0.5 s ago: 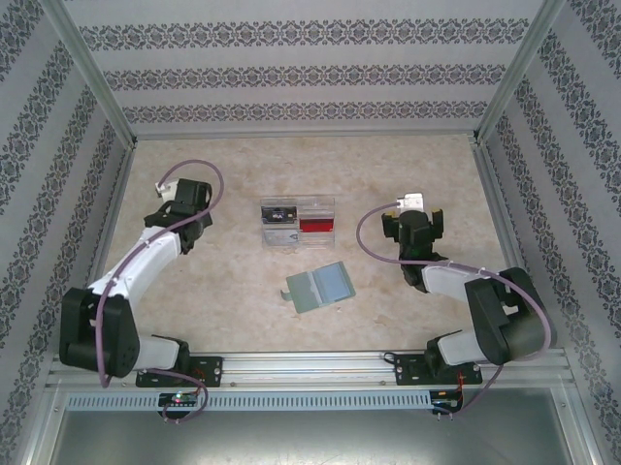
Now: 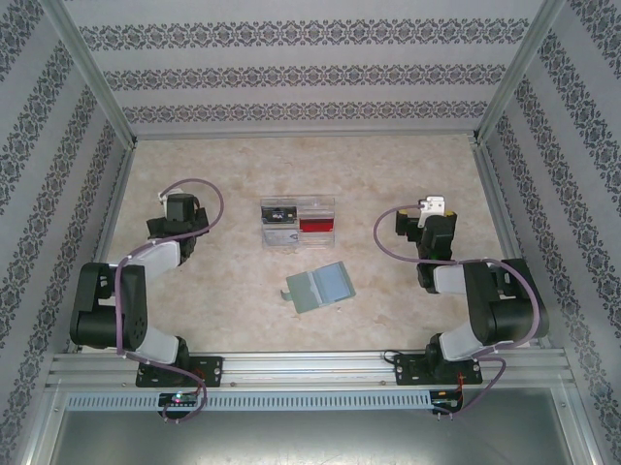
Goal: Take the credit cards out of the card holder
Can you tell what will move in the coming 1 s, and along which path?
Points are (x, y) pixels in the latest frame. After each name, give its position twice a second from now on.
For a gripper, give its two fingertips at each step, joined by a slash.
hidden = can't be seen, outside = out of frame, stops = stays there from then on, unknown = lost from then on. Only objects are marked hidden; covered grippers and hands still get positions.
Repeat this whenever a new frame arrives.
robot's left gripper: (160, 223)/(194, 216) (176, 225)/(209, 222) (179, 222)/(212, 220)

